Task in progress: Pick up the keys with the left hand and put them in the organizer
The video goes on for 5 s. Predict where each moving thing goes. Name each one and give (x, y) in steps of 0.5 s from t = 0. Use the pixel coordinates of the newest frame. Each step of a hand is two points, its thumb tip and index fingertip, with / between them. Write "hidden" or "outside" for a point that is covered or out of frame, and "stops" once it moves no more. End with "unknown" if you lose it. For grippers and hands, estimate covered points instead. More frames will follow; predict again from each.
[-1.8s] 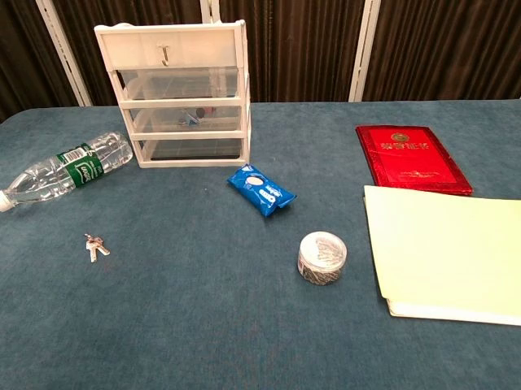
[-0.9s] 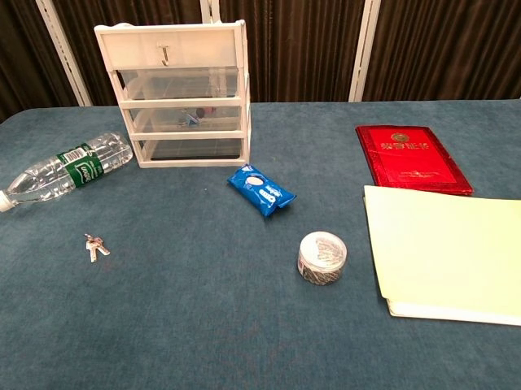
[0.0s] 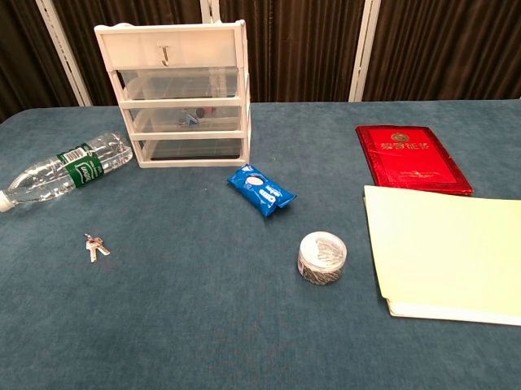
bunch of metal keys: (96, 247) (96, 247) (96, 247) (96, 247) (96, 247) (97, 247) (97, 247) (98, 246) (103, 227) (125, 164) (139, 114)
left robot hand: outside outside (54, 228)/(55, 219) (77, 230)/(75, 222) (84, 236)/(82, 228) (88, 236)/(86, 229) (90, 236)/(86, 230) (92, 236)/(87, 231) (97, 215)/(93, 210) (121, 150)/(118, 144) (137, 100)/(133, 95)

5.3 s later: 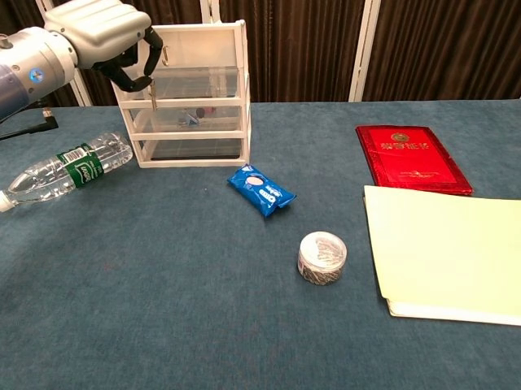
bunch of metal keys: (152, 93) (178, 84) (176, 71) (174, 71) (174, 68) (170, 69) stops
left robot hand: (151, 80)/(147, 75) (177, 69)/(174, 64) (174, 58)/(170, 52) (171, 56)/(167, 51) (172, 54)/(169, 49) (167, 55)/(164, 49) (162, 57)/(160, 52) (166, 56)/(165, 51) (166, 55)/(164, 49) (165, 56)/(160, 44) (167, 56)/(162, 39)

